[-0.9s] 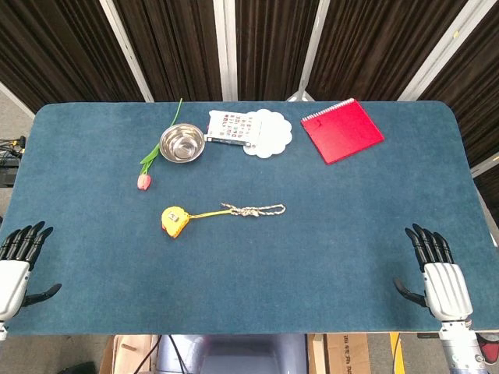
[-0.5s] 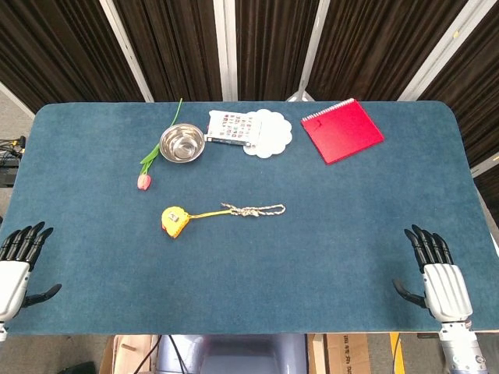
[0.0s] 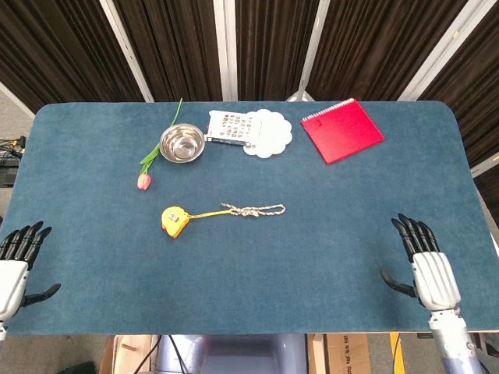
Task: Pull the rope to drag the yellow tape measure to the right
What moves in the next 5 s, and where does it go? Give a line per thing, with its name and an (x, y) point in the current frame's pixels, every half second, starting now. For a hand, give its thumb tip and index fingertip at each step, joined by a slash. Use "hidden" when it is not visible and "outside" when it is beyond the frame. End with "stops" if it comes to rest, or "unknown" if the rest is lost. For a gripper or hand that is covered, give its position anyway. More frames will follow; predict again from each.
yellow tape measure: (175, 221) (175, 221) (175, 221) (175, 221) (175, 221) (175, 221) (175, 221) (175, 221) (175, 221) (177, 221) (188, 221)
knotted beige rope: (253, 210) (253, 210) (253, 210) (253, 210) (253, 210) (253, 210) (253, 210) (253, 210) (251, 210) (257, 209) (269, 206)
right robot hand: (381, 271)/(392, 220) (330, 240)/(330, 206) (296, 225)/(292, 202) (275, 218)/(274, 206) (273, 214)/(273, 206) (275, 217)/(276, 209) (273, 217)/(274, 210) (275, 215)/(276, 210) (273, 214)/(274, 208) (280, 210)/(282, 206) (294, 205)/(296, 200)

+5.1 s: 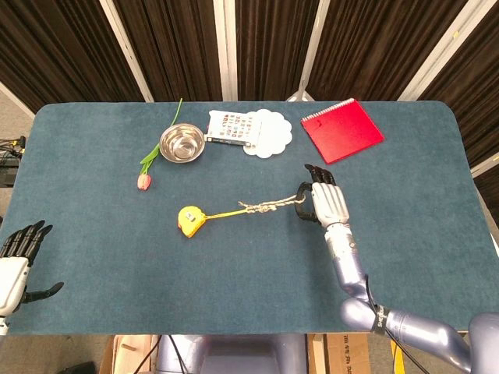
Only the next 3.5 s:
yellow tape measure: (191, 221) (228, 218) (265, 214) (299, 210) (345, 206) (367, 204) stops
knotted beige rope: (271, 205) (307, 195) (343, 187) (380, 182) (427, 175) (451, 177) (442, 208) (442, 208)
right robot hand: (297, 204)/(299, 199) (333, 192)/(334, 187) (369, 183)/(372, 179) (406, 176)/(409, 171) (454, 168)/(458, 164) (474, 170)/(485, 160) (433, 196)/(455, 157) (383, 254)/(393, 205)

